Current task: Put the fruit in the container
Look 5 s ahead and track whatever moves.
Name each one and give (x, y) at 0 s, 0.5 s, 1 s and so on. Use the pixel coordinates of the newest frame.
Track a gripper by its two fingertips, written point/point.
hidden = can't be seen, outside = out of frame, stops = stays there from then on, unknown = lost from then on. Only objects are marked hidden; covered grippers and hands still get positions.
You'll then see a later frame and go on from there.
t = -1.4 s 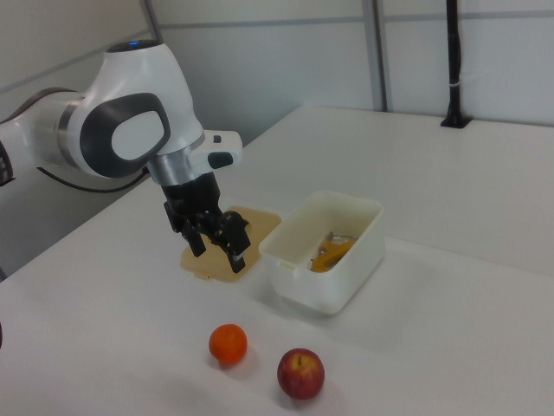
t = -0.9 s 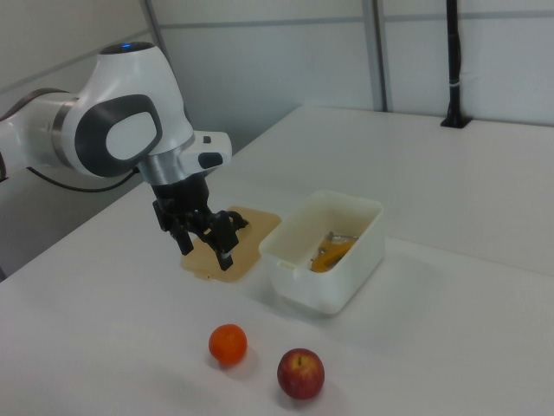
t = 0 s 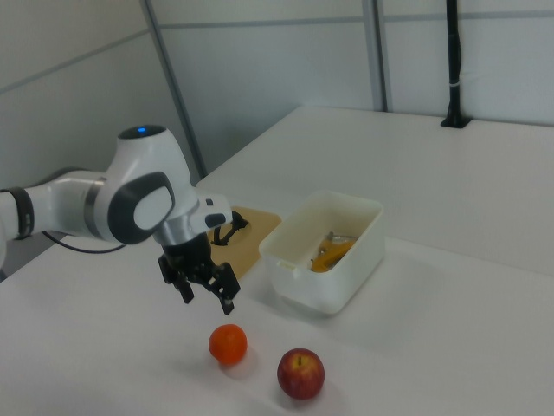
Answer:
orange: (228, 344) (228, 344) (238, 329) (263, 294) (287, 258) (304, 242) (309, 251) (315, 260) (319, 265) stops
red apple: (300, 374) (300, 374) (300, 374) (300, 374) (300, 374) (300, 374) (300, 374) (300, 374) (304, 362) (313, 336) (321, 309)
gripper: (228, 310)/(191, 300) (244, 339)/(208, 332) (243, 351)/(212, 345) (256, 304)/(226, 299) (297, 250)/(267, 245) (321, 244)/(290, 233) (300, 268)/(269, 254) (301, 329)/(265, 314) (312, 376)/(274, 360) (320, 393)/(286, 377) (337, 321)/(303, 309)

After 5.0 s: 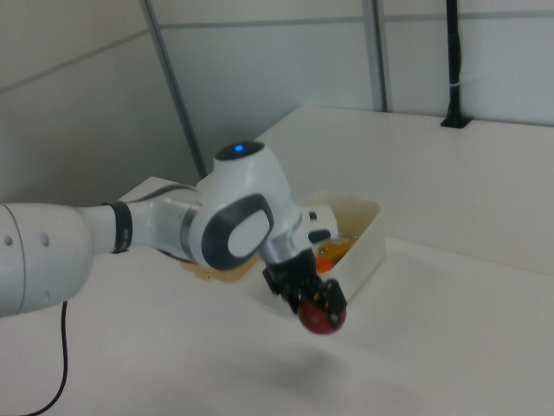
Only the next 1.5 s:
red apple: (321, 309) (321, 284) (321, 259) (322, 259)
gripper: (337, 321)/(303, 309) (331, 246)/(298, 239) (334, 250)/(302, 240) (312, 248)/(282, 233)

